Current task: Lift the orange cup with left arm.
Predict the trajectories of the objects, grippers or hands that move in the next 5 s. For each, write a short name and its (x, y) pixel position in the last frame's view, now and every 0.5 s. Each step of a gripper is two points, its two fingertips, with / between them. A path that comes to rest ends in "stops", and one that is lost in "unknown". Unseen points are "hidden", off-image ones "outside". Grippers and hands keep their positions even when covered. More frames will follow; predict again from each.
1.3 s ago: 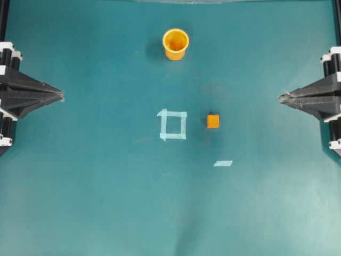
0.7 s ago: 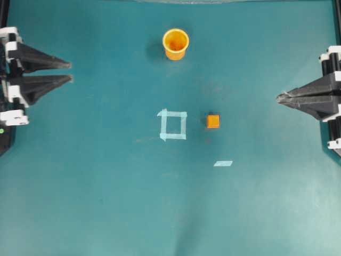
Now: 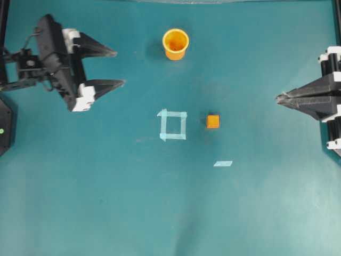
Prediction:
orange cup: (175, 44) (175, 44) (177, 44) (178, 43) (179, 43) (180, 43) (179, 38) (175, 22) (174, 15) (173, 9) (173, 7)
robot's left gripper: (114, 49)/(123, 84) (135, 47)/(147, 76) (162, 41)/(174, 68) (168, 37)/(182, 63) (176, 34)/(190, 59) (181, 36)/(193, 55) (180, 34)/(191, 52) (176, 18)/(188, 39) (173, 2)/(185, 26) outside/(186, 22) outside/(186, 22)
robot's right gripper: (284, 107)/(283, 93) (283, 108)/(282, 94) (281, 108)/(280, 95) (279, 110)/(277, 96) (276, 111)/(275, 98) stops

